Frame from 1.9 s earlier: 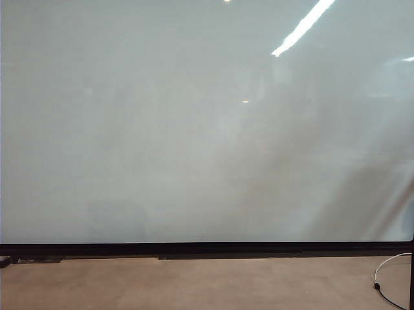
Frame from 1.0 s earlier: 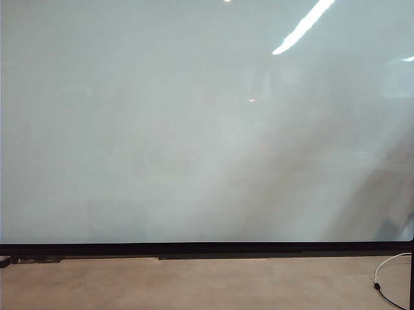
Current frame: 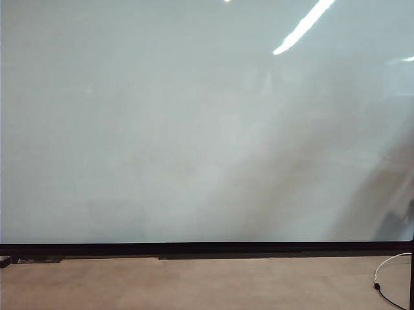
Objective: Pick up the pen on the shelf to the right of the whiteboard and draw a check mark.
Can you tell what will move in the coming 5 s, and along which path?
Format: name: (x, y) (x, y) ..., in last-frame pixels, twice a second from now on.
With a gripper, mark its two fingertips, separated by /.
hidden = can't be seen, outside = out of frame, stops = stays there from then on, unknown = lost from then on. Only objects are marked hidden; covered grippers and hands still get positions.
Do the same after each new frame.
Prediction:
black-and-white marker pen: hidden hidden hidden hidden hidden hidden hidden hidden hidden (410, 105) (342, 95)
robot's right gripper: outside outside outside outside outside outside outside outside outside outside (344, 84)/(348, 85)

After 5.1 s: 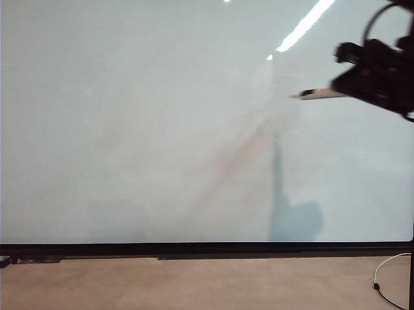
black-and-white marker pen: (325, 93) (261, 109) (245, 108) (250, 111) (252, 114) (255, 122) (263, 132) (270, 137) stops
robot's right gripper: (328, 85)/(332, 86) (270, 102)/(274, 104) (250, 97)/(253, 99) (256, 102)/(259, 104) (259, 107)/(262, 108) (261, 114)/(265, 115) (271, 128)/(275, 129) (275, 129)/(278, 131) (274, 128)/(278, 130) (277, 128)/(281, 129) (278, 132)/(282, 132)

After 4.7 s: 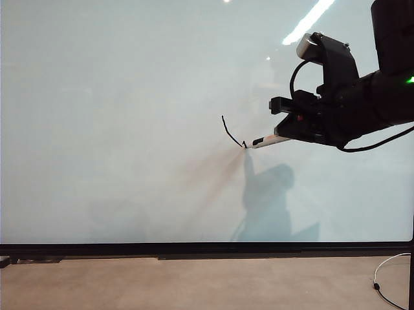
black-and-white marker pen: (272, 139) (273, 135) (273, 134) (278, 127) (283, 120) (289, 116) (293, 113) (304, 101) (314, 90) (323, 80) (327, 73)
robot's right gripper: (278, 131)/(282, 132) (278, 129)/(282, 129) (278, 127)/(282, 126) (284, 116)/(287, 115) (288, 111)/(292, 110) (295, 106)/(299, 105) (300, 104)/(303, 103) (312, 90)/(315, 89) (320, 78)/(324, 77) (332, 65)/(336, 64) (331, 60)/(335, 59)

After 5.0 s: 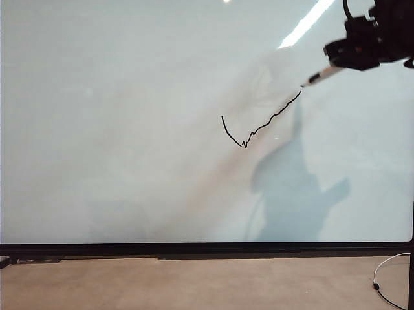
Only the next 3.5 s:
black-and-white marker pen: (327, 73) (359, 76) (391, 79) (400, 89) (407, 100) (411, 107) hidden hidden
robot's right gripper: (331, 59)/(335, 58) (366, 54)/(370, 53) (407, 63)/(412, 62) outside outside outside outside outside

